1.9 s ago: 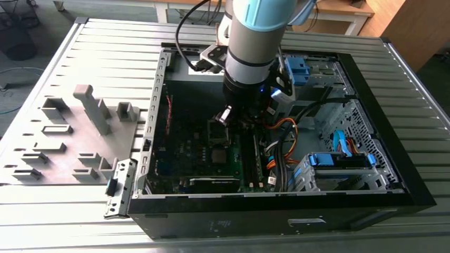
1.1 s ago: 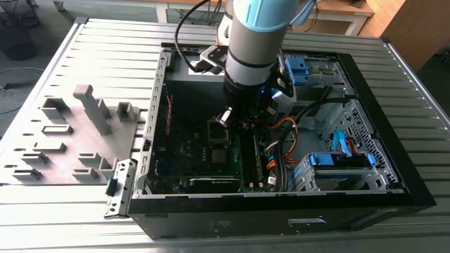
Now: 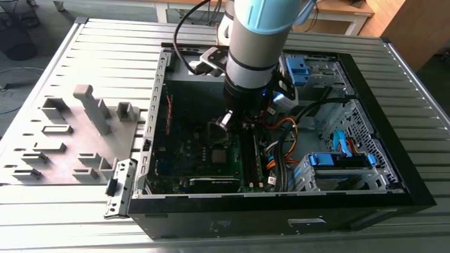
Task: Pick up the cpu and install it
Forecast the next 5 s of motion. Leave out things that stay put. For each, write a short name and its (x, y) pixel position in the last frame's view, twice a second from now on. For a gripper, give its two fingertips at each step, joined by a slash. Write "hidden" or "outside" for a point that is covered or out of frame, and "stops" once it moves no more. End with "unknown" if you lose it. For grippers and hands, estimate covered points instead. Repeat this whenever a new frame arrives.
metal CPU socket retention frame: (218, 134) (218, 135) (218, 136) (218, 138) (218, 140) (218, 142) (218, 143) (218, 148) (219, 157) stops
gripper: (237, 130)/(236, 130) (237, 131)/(237, 131) (237, 133)/(237, 133) (237, 136)/(237, 136) (238, 138)/(238, 138) (239, 140)/(239, 140) (239, 142)/(239, 142) stops

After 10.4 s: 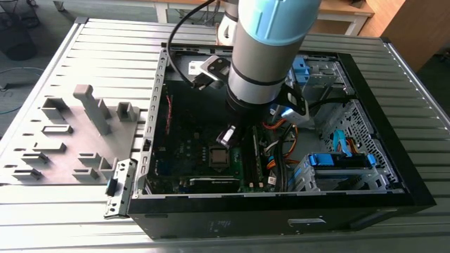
gripper: (239, 143)/(239, 143) (236, 145)/(236, 145) (231, 145)/(231, 145) (229, 146)/(229, 146) (228, 147)/(228, 147) (228, 147)/(228, 147) (228, 147)/(228, 147) (228, 144)/(228, 145) (228, 142)/(228, 143) stops

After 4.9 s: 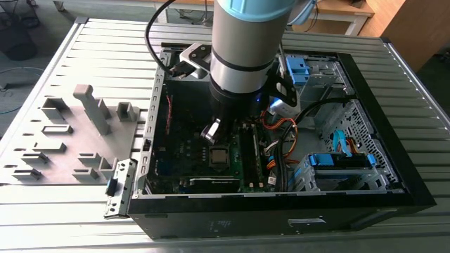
gripper: (229, 139)/(228, 140) (229, 138)/(229, 138) (232, 135)/(231, 136) (236, 134)/(236, 134) (241, 133)/(241, 133) (242, 131)/(242, 131) (241, 131)/(241, 132) (241, 134)/(241, 134) stops

